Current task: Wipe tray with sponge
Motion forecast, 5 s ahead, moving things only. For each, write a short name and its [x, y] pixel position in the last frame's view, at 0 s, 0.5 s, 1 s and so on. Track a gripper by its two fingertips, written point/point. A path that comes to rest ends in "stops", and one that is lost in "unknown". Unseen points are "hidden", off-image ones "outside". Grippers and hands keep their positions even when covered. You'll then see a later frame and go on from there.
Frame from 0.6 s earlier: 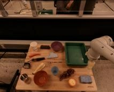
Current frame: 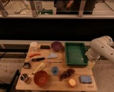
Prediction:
robot's right gripper: [89, 67]/[86, 54] [89, 67]/[86, 54] [89, 67]/[86, 54] [89, 67]/[86, 54] [89, 67]/[86, 54] [89, 72]/[85, 58] [89, 76]/[85, 62] [88, 80]/[83, 66] [88, 84]/[82, 69] [87, 87]/[82, 73] [88, 89]/[83, 76]

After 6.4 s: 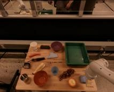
blue sponge: [86, 79] [86, 79] [86, 79] [86, 78] [86, 78] [86, 77] [87, 77] [86, 75] [86, 73] [85, 70] [85, 68]
robot's right gripper: [87, 84]/[83, 70] [89, 84]/[85, 70] [90, 84]/[86, 70] [89, 83]/[85, 70] [88, 83]/[85, 74] [87, 81]/[86, 77] [88, 76]/[88, 75] [88, 75]/[88, 73] [89, 74]/[89, 73] [88, 70]/[88, 69] [88, 67]/[87, 66]

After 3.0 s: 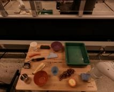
blue sponge: [87, 77] [86, 75] [86, 73] [85, 70] [85, 68] [84, 66] [84, 64] [83, 62] [83, 60] [82, 57] [82, 55]
robot's right gripper: [88, 76]/[88, 75] [88, 75]/[88, 73] [89, 74]/[89, 73] [88, 70]/[88, 69] [88, 67]/[87, 66] [87, 64]/[87, 64] [86, 61]/[86, 61] [85, 59]/[84, 58] [84, 57]/[84, 56] [83, 56]/[82, 55] [82, 55]/[82, 54]

